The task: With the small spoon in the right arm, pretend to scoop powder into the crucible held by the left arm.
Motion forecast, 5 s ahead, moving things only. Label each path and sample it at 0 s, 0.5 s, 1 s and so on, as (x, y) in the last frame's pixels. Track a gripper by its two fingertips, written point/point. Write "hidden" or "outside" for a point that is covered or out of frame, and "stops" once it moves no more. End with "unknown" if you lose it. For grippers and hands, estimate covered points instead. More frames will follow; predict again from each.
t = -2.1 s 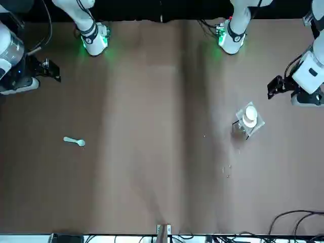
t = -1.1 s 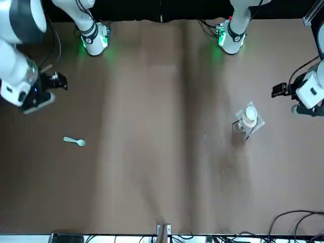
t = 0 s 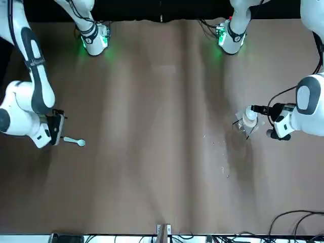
pale blue small spoon: (75, 141) (75, 141) (75, 141) (75, 141) (75, 141) (74, 142) (81, 136) (99, 128) (120, 121) (140, 109) (156, 102)
small white crucible: (251, 113) (251, 113) (251, 113) (251, 113) (251, 113) (251, 113) (249, 113) (241, 115) (228, 115) (212, 113) (197, 117)
left gripper: (66, 119)/(65, 115) (72, 131)/(71, 128) (67, 140)/(67, 135) (70, 141)/(71, 136) (70, 142)/(71, 138) (68, 143)/(69, 140) (74, 136)/(75, 133) (93, 125)/(95, 123) (114, 116)/(117, 114) (135, 102)/(138, 101) (153, 95)/(157, 93)
right gripper: (252, 107)/(252, 110) (252, 107)/(252, 110) (252, 108)/(251, 111) (252, 108)/(252, 111) (252, 109)/(251, 112) (253, 109)/(252, 112) (252, 111)/(251, 114) (244, 112)/(244, 116) (231, 112)/(231, 115) (216, 108)/(216, 112) (200, 112)/(200, 115)

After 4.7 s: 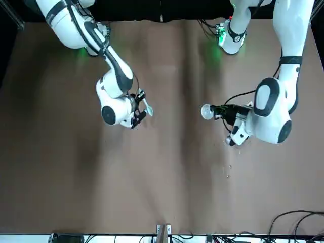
pale blue small spoon: (147, 104) (161, 101) (161, 109) (157, 117) (158, 120) (163, 110) (168, 101) (169, 102) (169, 104) (161, 102) (141, 105)
small white crucible: (207, 112) (192, 119) (190, 122) (189, 123) (185, 124) (177, 123) (171, 122) (170, 121) (169, 120) (169, 121) (187, 122)
left gripper: (142, 98)/(145, 96) (159, 93)/(162, 92) (159, 102)/(163, 101) (156, 108)/(160, 107) (157, 109)/(162, 107) (164, 99)/(166, 97) (169, 93)/(169, 89) (171, 94)/(170, 91) (171, 97)/(171, 94) (163, 97)/(162, 94) (141, 99)/(140, 97)
right gripper: (211, 107)/(211, 110) (195, 114)/(195, 118) (193, 117)/(193, 120) (192, 118)/(192, 122) (188, 119)/(188, 122) (180, 118)/(180, 121) (174, 116)/(175, 120) (173, 115)/(173, 119) (172, 115)/(172, 119) (172, 116)/(172, 120) (190, 117)/(190, 121)

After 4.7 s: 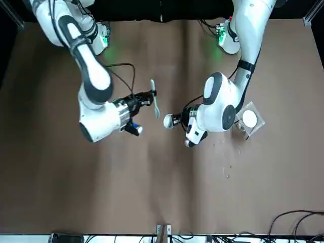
pale blue small spoon: (155, 100) (129, 109) (102, 119) (90, 129) (83, 135) (79, 137) stops
small white crucible: (169, 121) (202, 122) (235, 123) (247, 120) (251, 117) stops
left gripper: (156, 95)/(155, 92) (128, 104)/(126, 101) (100, 113)/(97, 110) (85, 126)/(84, 123) (77, 133)/(78, 130) (73, 136)/(74, 133) (72, 136)/(73, 132) (74, 132)/(75, 128) (81, 122)/(79, 118) (69, 113)/(67, 109) (61, 101)/(59, 96)
right gripper: (172, 116)/(173, 120) (205, 117)/(205, 121) (238, 119)/(237, 123) (250, 117)/(249, 120) (254, 114)/(253, 118) (252, 113)/(252, 116) (255, 116)/(255, 119) (261, 115)/(261, 119) (249, 113)/(248, 118) (251, 103)/(252, 107) (256, 87)/(257, 91)

